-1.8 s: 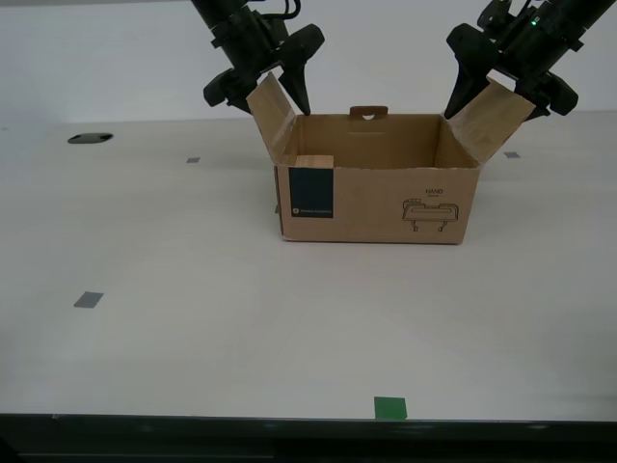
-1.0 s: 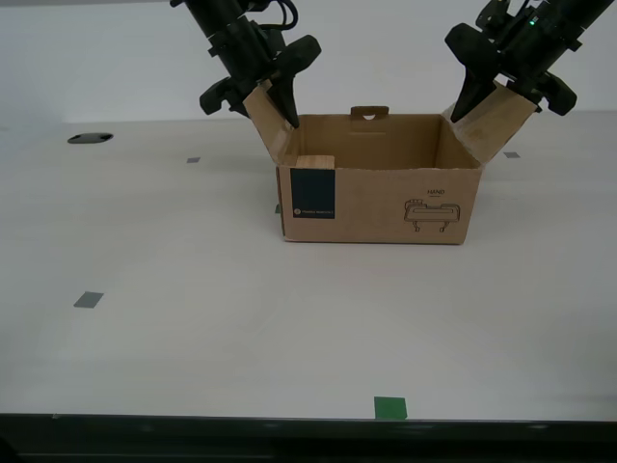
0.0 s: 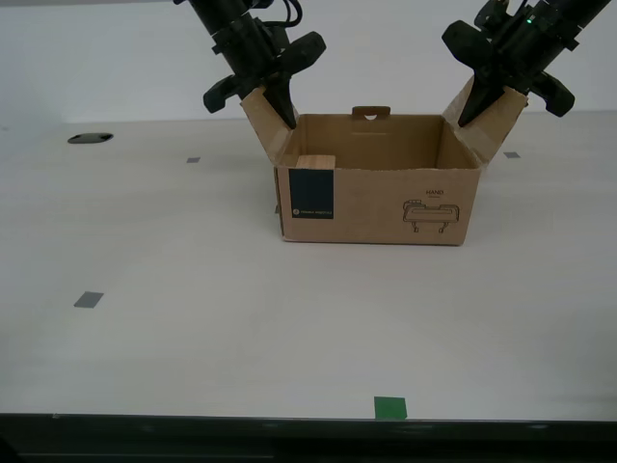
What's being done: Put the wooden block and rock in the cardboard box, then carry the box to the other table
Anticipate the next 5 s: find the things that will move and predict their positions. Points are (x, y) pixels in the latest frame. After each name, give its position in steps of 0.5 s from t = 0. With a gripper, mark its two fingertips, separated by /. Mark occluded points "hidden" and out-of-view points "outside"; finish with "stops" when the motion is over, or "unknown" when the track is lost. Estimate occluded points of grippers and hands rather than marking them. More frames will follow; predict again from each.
open cardboard box: (380, 173) (381, 160) (382, 153) (382, 151) (381, 152) (382, 154) (386, 157) stops
wooden block: (316, 179) (317, 168) (318, 164) (319, 163) (318, 164) (318, 165) (320, 168) (322, 169) (321, 169) (319, 165) (318, 164)
left gripper: (290, 130)/(294, 129) (289, 118)/(293, 117) (288, 114)/(292, 113) (287, 114)/(291, 113) (287, 114)/(291, 112) (287, 115)/(291, 114) (290, 116)/(294, 115) (292, 118)/(296, 117) (293, 117)/(297, 116) (292, 111)/(296, 110) (292, 110)/(296, 109)
right gripper: (460, 126)/(465, 128) (465, 110)/(470, 112) (469, 99)/(474, 101) (470, 97)/(475, 99) (470, 97)/(475, 100) (471, 99)/(475, 101) (474, 102)/(479, 104) (476, 104)/(481, 106) stops

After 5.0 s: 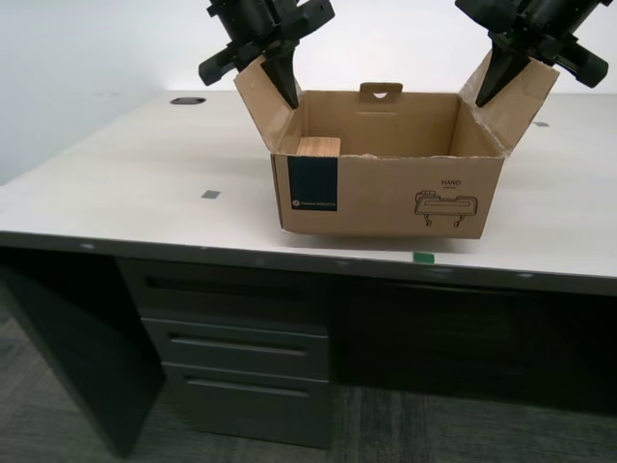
open cardboard box: (389, 158) (386, 146) (382, 137) (371, 139) (362, 140) (363, 140) (364, 140) (367, 140) (373, 141) (369, 145) (367, 146)
wooden block: (318, 164) (313, 152) (306, 142) (295, 144) (286, 145) (287, 144) (287, 144) (289, 144) (293, 146) stops
speckled rock: (358, 171) (356, 159) (353, 150) (344, 152) (337, 153) (337, 153) (338, 153) (340, 154) stops
left gripper: (292, 110)/(296, 109) (284, 99)/(288, 98) (275, 91)/(280, 89) (264, 91)/(268, 89) (256, 91)/(259, 89) (256, 90)/(260, 88) (257, 89)/(261, 87) (259, 89)/(263, 87) (265, 90)/(269, 88) (262, 93)/(266, 92) (261, 94)/(265, 92)
right gripper: (477, 106)/(482, 108) (479, 92)/(484, 93) (478, 81)/(483, 83) (467, 84)/(472, 86) (459, 87)/(464, 89) (460, 88)/(465, 90) (462, 88)/(467, 90) (464, 89)/(468, 91) stops

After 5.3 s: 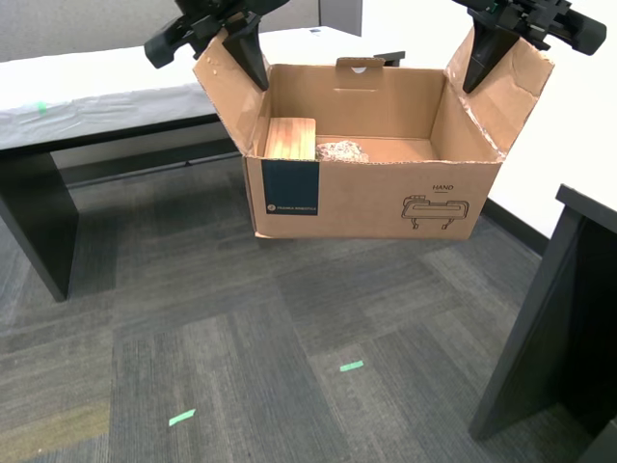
open cardboard box: (369, 145) (371, 142) (373, 146) (375, 156) (370, 148) (370, 148) (368, 142) (369, 141) (370, 142) (368, 148) (366, 146)
wooden block: (291, 149) (293, 145) (294, 150) (295, 167) (286, 152) (286, 151) (288, 148) (291, 155) (293, 166) (293, 177) (294, 175)
speckled rock: (341, 157) (343, 155) (344, 158) (346, 171) (339, 162) (338, 160) (340, 157) (342, 162) (343, 162) (343, 171) (343, 168)
left gripper: (262, 93)/(266, 91) (265, 89)/(269, 87) (264, 95)/(268, 94) (259, 117)/(263, 115) (256, 97)/(260, 95) (256, 95)/(260, 93) (258, 91)/(262, 89) (259, 90)/(262, 88) (258, 92)/(262, 90) (253, 109)/(257, 107) (254, 107)/(258, 105)

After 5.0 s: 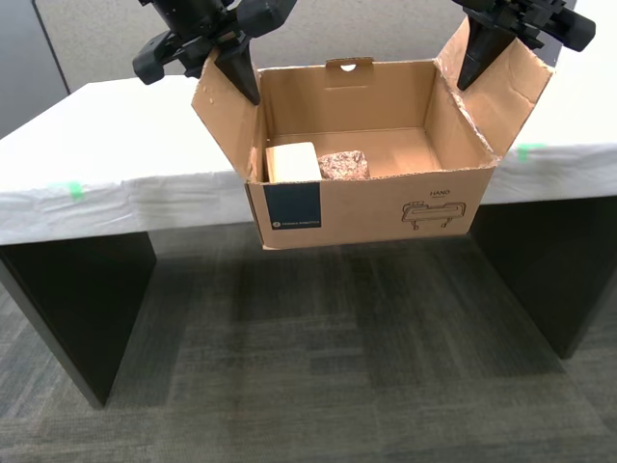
open cardboard box: (366, 146) (365, 146) (365, 142) (365, 138) (365, 139) (365, 138) (359, 128) (354, 126) (330, 137) (342, 142) (350, 143)
wooden block: (294, 175) (294, 173) (294, 168) (293, 163) (292, 163) (292, 162) (291, 152) (295, 148) (277, 156) (288, 160) (296, 161)
speckled rock: (343, 168) (343, 167) (343, 162) (342, 158) (342, 159) (341, 158) (338, 149) (338, 146) (318, 157) (329, 161) (336, 161)
left gripper: (255, 107)/(258, 105) (255, 106)/(258, 104) (256, 99)/(260, 97) (257, 93)/(261, 91) (257, 93)/(261, 91) (256, 93)/(260, 91) (258, 84)/(262, 82) (265, 86)/(269, 84) (250, 96)/(254, 95) (259, 102)/(263, 100) (266, 104)/(270, 102)
right gripper: (460, 90)/(465, 92) (459, 89)/(464, 91) (458, 87)/(463, 89) (458, 86)/(463, 88) (459, 87)/(464, 89) (458, 87)/(463, 89) (448, 83)/(453, 85) (429, 81)/(434, 83) (403, 100)/(407, 101) (415, 104)/(419, 105) (421, 103)/(426, 104)

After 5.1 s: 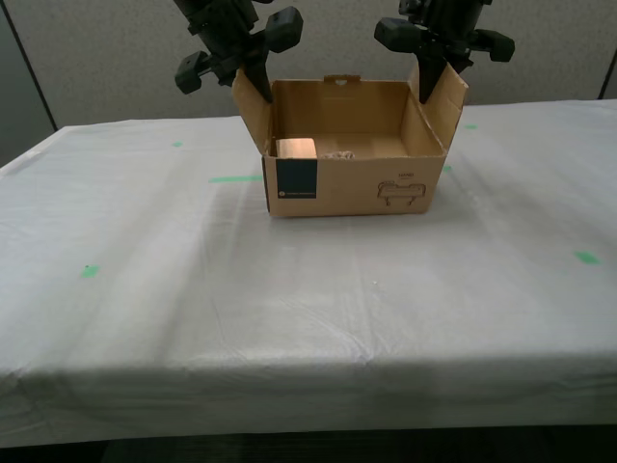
open cardboard box: (352, 143) (357, 138) (363, 152) (366, 156) stops
left gripper: (267, 104)/(271, 102) (266, 103)/(270, 101) (264, 102)/(282, 97) (259, 105)/(285, 96) (233, 78)/(265, 71) (196, 34)/(233, 33) outside outside outside outside outside
right gripper: (422, 103)/(427, 104) (421, 89)/(427, 90) (425, 95)/(444, 92) (412, 95)/(450, 89) outside outside outside outside outside outside outside

